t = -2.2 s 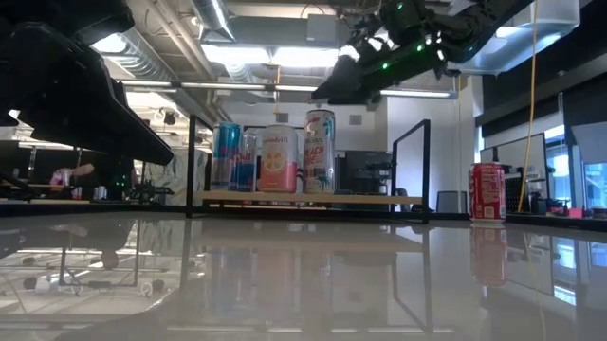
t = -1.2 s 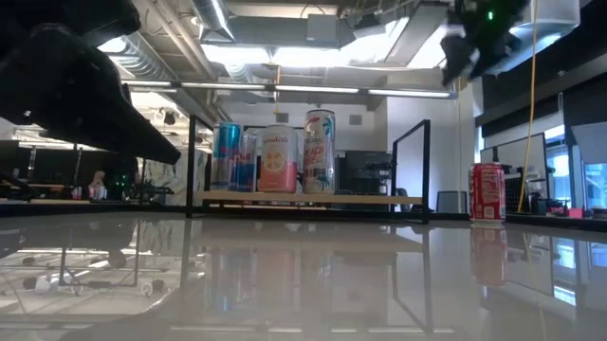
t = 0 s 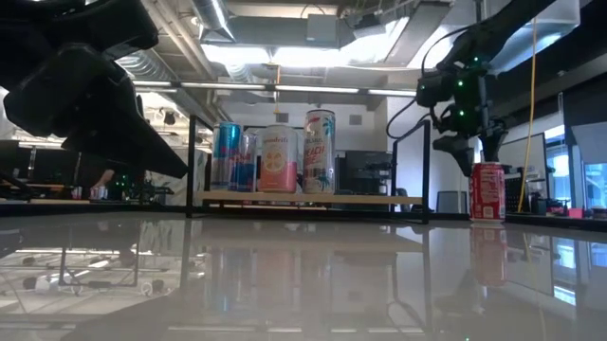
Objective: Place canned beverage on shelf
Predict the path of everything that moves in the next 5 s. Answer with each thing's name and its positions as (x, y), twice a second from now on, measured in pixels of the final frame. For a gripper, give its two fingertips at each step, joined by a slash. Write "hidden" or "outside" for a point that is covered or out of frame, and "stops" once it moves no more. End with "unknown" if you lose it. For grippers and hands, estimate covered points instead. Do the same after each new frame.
red Coca-Cola can: (487, 192) (488, 192) (486, 191) (488, 191) (490, 191) (489, 191) (489, 190) (492, 190) (494, 190) (498, 190) (501, 178)
robot's right gripper: (468, 176)/(490, 166) (471, 177)/(492, 167) (467, 169)/(485, 161) (469, 161)/(488, 153) (472, 169)/(493, 161) (467, 169)/(489, 165) (476, 175)/(497, 172) (477, 175)/(501, 173) (479, 176)/(501, 173) (480, 178)/(504, 173) (496, 190)/(521, 185)

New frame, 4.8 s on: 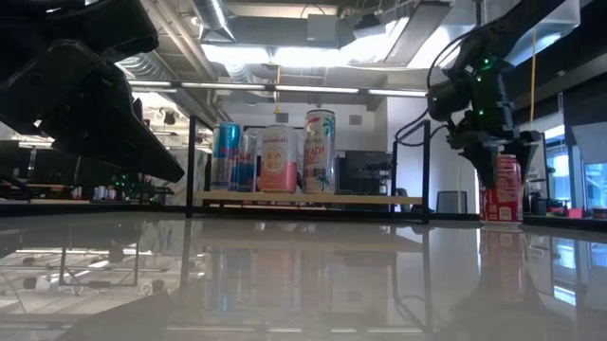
red Coca-Cola can: (501, 190) (500, 158) (500, 126) (499, 94) (481, 127) (463, 160) (457, 166) (451, 169) stops
robot's left gripper: (179, 170)/(181, 178) (180, 169)/(182, 177) (180, 169)/(182, 177) (180, 173)/(181, 180) (191, 170)/(181, 173) (205, 170)/(199, 173) (212, 177)/(209, 179) (211, 178)/(207, 180) (211, 178)/(212, 176) stops
robot's right gripper: (491, 188)/(520, 184) (499, 187)/(517, 183) (491, 139)/(509, 140) (508, 87)/(518, 101) (475, 68)/(467, 92) (498, 155)/(464, 163) (490, 158)/(452, 164) (482, 142)/(437, 153) (465, 72)/(434, 95) (461, 39)/(433, 80) (458, 51)/(435, 88)

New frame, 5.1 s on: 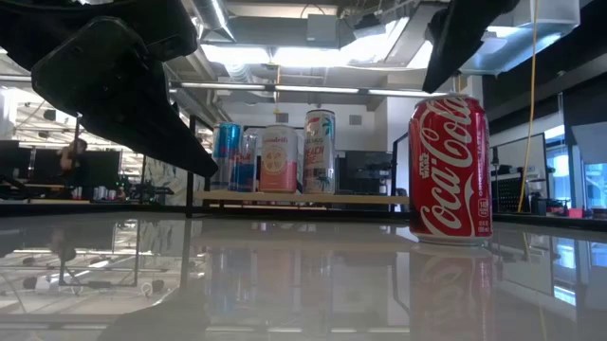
red Coca-Cola can: (451, 170) (452, 153) (454, 137) (416, 79) (380, 98) (371, 125) (370, 144) (369, 163) stops
robot's left gripper: (212, 175)/(215, 174) (212, 175)/(214, 174) (212, 175)/(214, 174) (213, 174)/(214, 174) (213, 174)/(212, 176) (214, 172)/(213, 176) (216, 170)/(214, 175) (214, 173)/(214, 174) (214, 173)/(214, 175) (221, 167)/(220, 168) (179, 87)/(147, 64)
robot's right gripper: (446, 62)/(430, 92) (445, 120)/(432, 130) (455, 132)/(438, 139) (413, 52)/(405, 59) (379, 84)/(380, 83) (365, 113)/(370, 114) (369, 141)/(373, 141) (365, 154)/(368, 153) (364, 150)/(368, 148) (364, 74)/(364, 87) (389, 9)/(367, 42)

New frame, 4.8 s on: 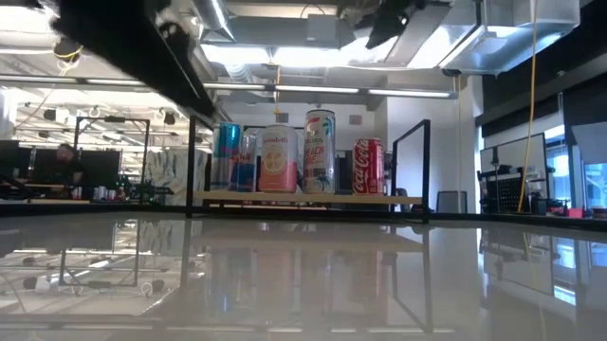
red Coca-Cola can with black figure: hidden hidden hidden hidden hidden hidden (66, 91) (122, 121) (177, 151) (188, 157) (188, 157)
robot's left gripper: (215, 119)/(198, 110) (57, 25)/outside outside outside outside outside (79, 66)/(6, 23) (199, 117)/(156, 99) (212, 126)/(152, 112) (177, 58)/(110, 21) (92, 117)/(15, 89)
robot's right gripper: (380, 24)/(369, 51) outside/(351, 21) outside outside outside outside outside outside outside/(375, 11) outside/(368, 11) outside/(334, 31)

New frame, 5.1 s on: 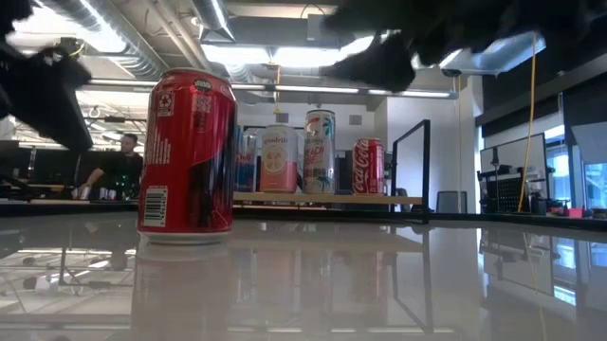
red Coca-Cola can with black figure: (188, 157) (188, 157) (166, 155) (160, 154) (159, 153) (159, 153) (170, 159) (178, 154) (275, 103) (356, 75) (373, 132)
robot's left gripper: (86, 147)/(7, 117) (106, 138)/outside (130, 197)/(34, 176) (114, 234)/(57, 245) (103, 210)/(43, 215) (132, 181)/(97, 192) (148, 179)/(125, 190) (146, 180)/(123, 192) (140, 180)/(110, 191) (140, 178)/(110, 189) (146, 174)/(121, 185)
robot's right gripper: (328, 18)/(323, 68) (250, 146)/(277, 155) (211, 136)/(248, 144) (205, 126)/(242, 142) (198, 33)/(234, 76) (134, 56)/(187, 103) (134, 77)/(187, 119) (148, 89)/(187, 114) (244, 17)/(267, 40) (344, 37)/(360, 49) (355, 104)/(377, 111)

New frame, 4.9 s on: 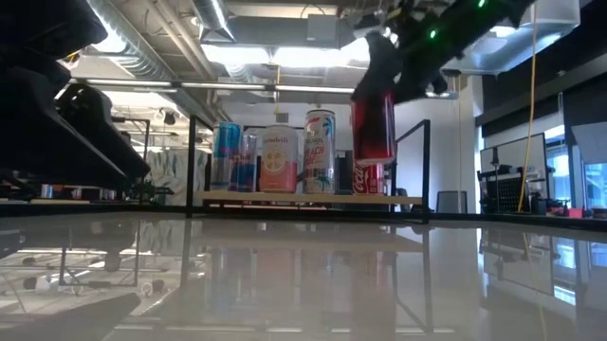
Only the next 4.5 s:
red Coca-Cola can with black figure: (374, 127) (373, 151) (371, 152) (363, 132) (353, 144) (323, 178) (323, 176) stops
robot's right gripper: (355, 96)/(376, 103) (355, 125)/(378, 130) (354, 128)/(377, 133) (347, 105)/(370, 112) (336, 111)/(360, 123) (304, 134)/(333, 151) (305, 84)/(329, 114) (325, 14)/(337, 54) (320, 9)/(331, 53) outside/(314, 38)

